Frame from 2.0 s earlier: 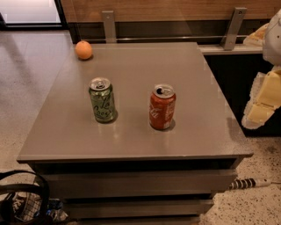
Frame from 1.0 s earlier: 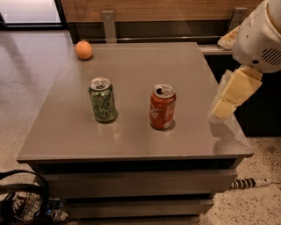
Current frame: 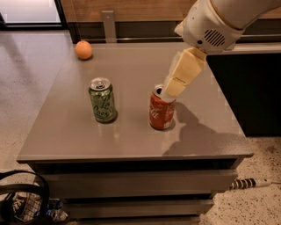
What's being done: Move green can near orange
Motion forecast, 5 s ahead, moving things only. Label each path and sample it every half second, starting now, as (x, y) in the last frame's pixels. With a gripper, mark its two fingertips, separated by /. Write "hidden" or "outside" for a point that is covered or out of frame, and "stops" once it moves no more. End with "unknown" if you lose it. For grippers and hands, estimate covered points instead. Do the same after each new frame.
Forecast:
robot gripper: (165, 98)/(176, 31) (153, 93)/(166, 33) (148, 91)/(162, 34) (138, 89)/(152, 34) (127, 91)/(140, 38) (118, 101)/(131, 48) (111, 112)/(122, 59) (105, 114)/(115, 70) (100, 108)/(106, 83) (97, 107)/(103, 85) (96, 108)/(101, 86)

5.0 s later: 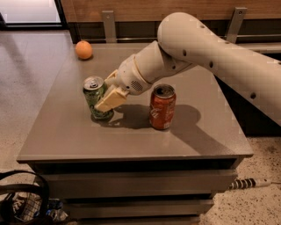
green LaCroix can: (98, 98) (99, 92) (99, 77) (102, 58) (104, 40) (106, 28) (107, 29) (109, 31) (115, 32) (117, 34) (112, 40)
robot gripper: (96, 108)/(101, 86) (97, 102)/(102, 80) (97, 86)/(103, 65) (99, 67)/(105, 48) (101, 49)/(107, 31) (103, 36)/(109, 19) (103, 37)/(109, 21) (105, 39)/(111, 23) (110, 38)/(116, 25) (111, 39)/(118, 27) (106, 44)/(113, 33)

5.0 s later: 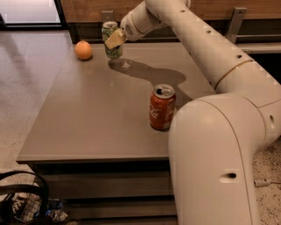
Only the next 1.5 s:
green LaCroix can: (112, 40) (108, 44) (107, 47) (106, 49)
robot gripper: (106, 44)/(113, 33) (103, 48)/(110, 36) (101, 51)/(108, 39) (100, 53)/(107, 41)

